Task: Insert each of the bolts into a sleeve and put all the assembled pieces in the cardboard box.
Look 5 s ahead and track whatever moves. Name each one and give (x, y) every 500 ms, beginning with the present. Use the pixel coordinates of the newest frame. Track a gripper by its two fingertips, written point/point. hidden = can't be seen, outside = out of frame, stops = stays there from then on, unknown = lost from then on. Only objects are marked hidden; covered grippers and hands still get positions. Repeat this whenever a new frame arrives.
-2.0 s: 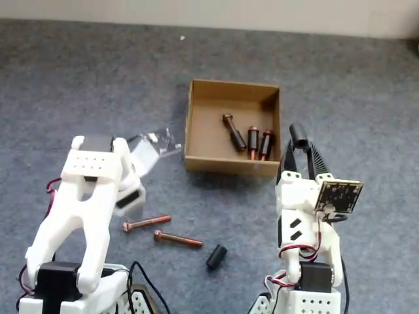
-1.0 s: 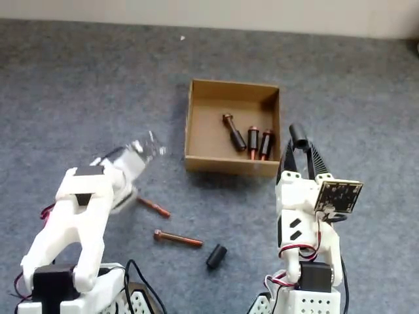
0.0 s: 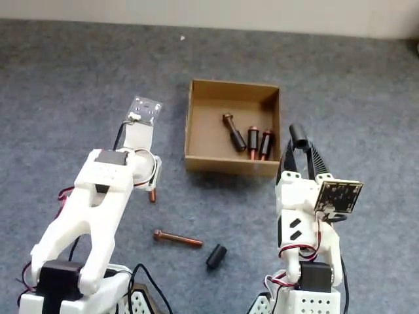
copper bolt: (152, 179) (152, 179) (149, 177) (133, 174) hidden hidden hidden hidden hidden hidden hidden
black sleeve: (299, 135) (299, 135) (283, 139) (236, 177) hidden (236, 203) hidden hidden hidden hidden hidden
left gripper: (139, 168)/(157, 172) (145, 169)/(160, 173) (147, 167)/(156, 170) (130, 164)/(139, 166) (120, 162)/(130, 164) stops
right gripper: (291, 140)/(308, 140) (291, 140)/(308, 140) (276, 143)/(293, 142) (225, 171)/(242, 166) (229, 188)/(245, 181) (230, 200)/(245, 193) (230, 208)/(245, 201) (230, 212)/(245, 204) (230, 217)/(245, 208) (232, 218)/(247, 210) (232, 206)/(247, 198)

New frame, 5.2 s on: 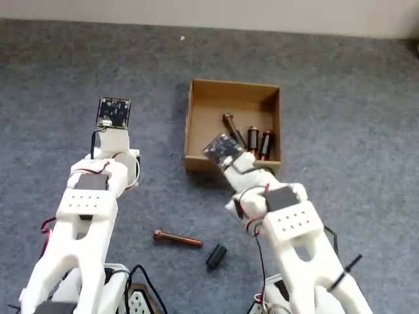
copper bolt: hidden (122, 137) (148, 142) (153, 153) (148, 162) (144, 171) (154, 177) (165, 183) (172, 190) (199, 171) (245, 138)
black sleeve: hidden (232, 190) (229, 181) (211, 186) (188, 194) (165, 202) hidden hidden (172, 196) (199, 176) (244, 142)
left gripper: (118, 158)/(128, 159) (115, 128)/(128, 130) (138, 131)/(154, 132) (140, 142)/(157, 142) (135, 153)/(153, 151) (130, 163)/(148, 161) (144, 169)/(161, 169) (158, 175)/(178, 181) (158, 183)/(194, 205) (140, 179)/(173, 195) (115, 177)/(148, 180)
right gripper: (231, 200)/(246, 191) (226, 191)/(240, 182) (222, 184)/(238, 174) (204, 190)/(221, 178) (180, 198)/(196, 184) (156, 207)/(172, 191) (157, 208)/(173, 191) (160, 208)/(176, 189) (165, 198)/(184, 181) (191, 177)/(211, 163) (234, 140)/(256, 133)

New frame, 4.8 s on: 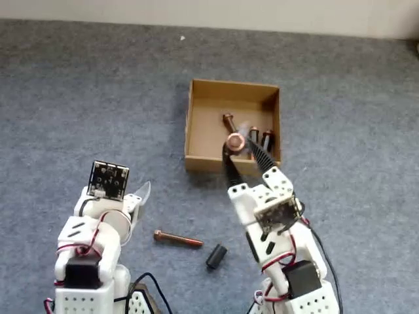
copper bolt: (236, 144) (264, 125) (272, 122) (268, 122) stops
black sleeve: (234, 148) (262, 128) hidden hidden (257, 126) stops
black sleeve: (217, 256) (217, 256) (217, 256) (217, 256) (217, 256) (217, 256) (220, 254) (232, 242) hidden hidden hidden
copper bolt with black sleeve: (234, 132) (234, 132) (234, 132) (212, 138) (199, 141) stops
copper bolt with black sleeve: (253, 143) (253, 143) (251, 143) (232, 144) (224, 144) stops
left gripper: (117, 178)/(149, 182) (111, 176)/(146, 177) (109, 175)/(145, 175) (109, 175)/(145, 175) (109, 175)/(145, 175) (104, 175)/(140, 174) (103, 175)/(139, 174) (103, 175)/(139, 174) (105, 177)/(141, 179) (118, 187)/(150, 201) (132, 203)/(155, 228)
right gripper: (225, 147)/(247, 137) (254, 126)/(273, 125) (261, 124)/(280, 126) (244, 152)/(273, 152) (215, 211)/(246, 212) (204, 245)/(231, 248) (211, 251)/(227, 252) (225, 236)/(240, 230) (231, 204)/(246, 197) (245, 197)/(260, 193) (250, 195)/(266, 192)

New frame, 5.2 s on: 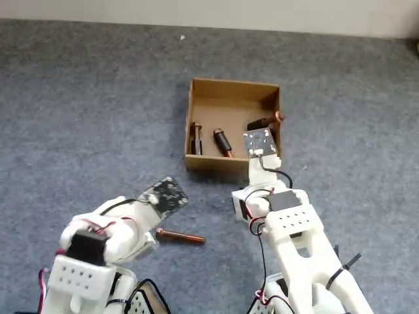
copper bolt: (180, 236) (177, 239) (173, 242) (171, 240) (168, 234) (168, 234) (167, 234) (162, 235) (153, 230) (158, 214) (161, 184)
left gripper: (139, 211)/(156, 239) (146, 215)/(162, 238) (153, 219)/(167, 237) (153, 214)/(167, 228) (148, 202)/(163, 214) (150, 213)/(170, 218) (154, 224)/(173, 228) (155, 224)/(168, 228) (154, 218)/(163, 221) (157, 202)/(167, 205) (156, 175)/(167, 178)
right gripper: (250, 195)/(266, 192) (253, 194)/(269, 191) (257, 193)/(273, 191) (258, 193)/(274, 191) (258, 193)/(274, 191) (258, 193)/(274, 191) (258, 193)/(274, 191) (258, 193)/(274, 191) (258, 196)/(274, 194) (259, 194)/(275, 193) (256, 191)/(273, 189)

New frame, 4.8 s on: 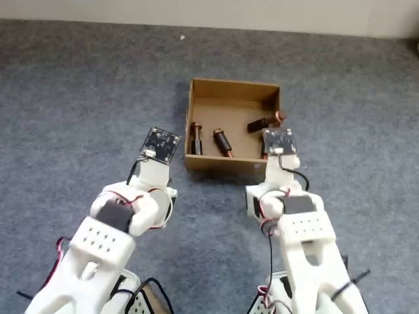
copper bolt: (164, 196) (156, 167) (169, 164) (182, 160) (195, 156) (199, 157) (204, 158) (208, 159) (204, 158) (207, 160) (210, 164)
black sleeve: hidden (259, 187) (241, 186) (224, 184) (207, 183) (209, 182) (211, 181) (213, 180) (206, 186) (209, 186) (212, 193)
left gripper: (160, 185)/(170, 188) (150, 160)/(162, 162) (162, 155)/(176, 159) (174, 151)/(189, 155) (186, 147)/(202, 151) (191, 149)/(206, 153) (195, 150)/(210, 154) (200, 152)/(214, 156) (196, 148)/(211, 152) (200, 152)/(213, 155) (202, 154)/(215, 157)
right gripper: (261, 192)/(277, 191) (249, 189)/(268, 187) (232, 188)/(250, 183) (215, 188)/(233, 179) (198, 187)/(215, 175) (200, 186)/(217, 172) (202, 185)/(218, 170) (204, 184)/(220, 168) (197, 190)/(212, 175) (200, 190)/(215, 174) (203, 197)/(217, 181)

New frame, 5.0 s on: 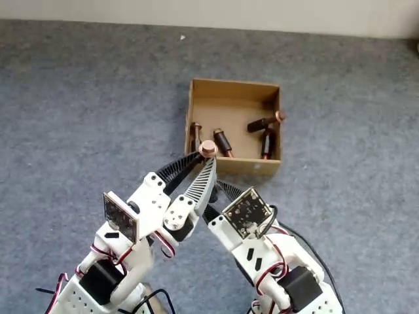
copper bolt: (210, 164) (213, 168) (224, 178) (244, 183) (253, 180) (258, 185) (234, 191) (190, 195) (178, 195) stops
black sleeve: (212, 193) (213, 193) hidden hidden (228, 256) (228, 256) (228, 256) (228, 256) (228, 256) (228, 256) hidden
left gripper: (202, 154)/(215, 157) (206, 158)/(219, 162) (210, 169)/(227, 176) (199, 168)/(223, 182) (148, 169)/(178, 176) (119, 174)/(151, 180) (104, 180)/(137, 183) (82, 181)/(116, 181) stops
right gripper: (203, 197)/(217, 181) (207, 194)/(221, 177) (219, 178)/(234, 167) (224, 168)/(238, 164) (233, 164)/(244, 161) (237, 168)/(247, 166) (216, 179)/(226, 175) (180, 191)/(189, 184) (178, 202)/(193, 189) (190, 221)/(211, 202) (206, 245)/(224, 226)

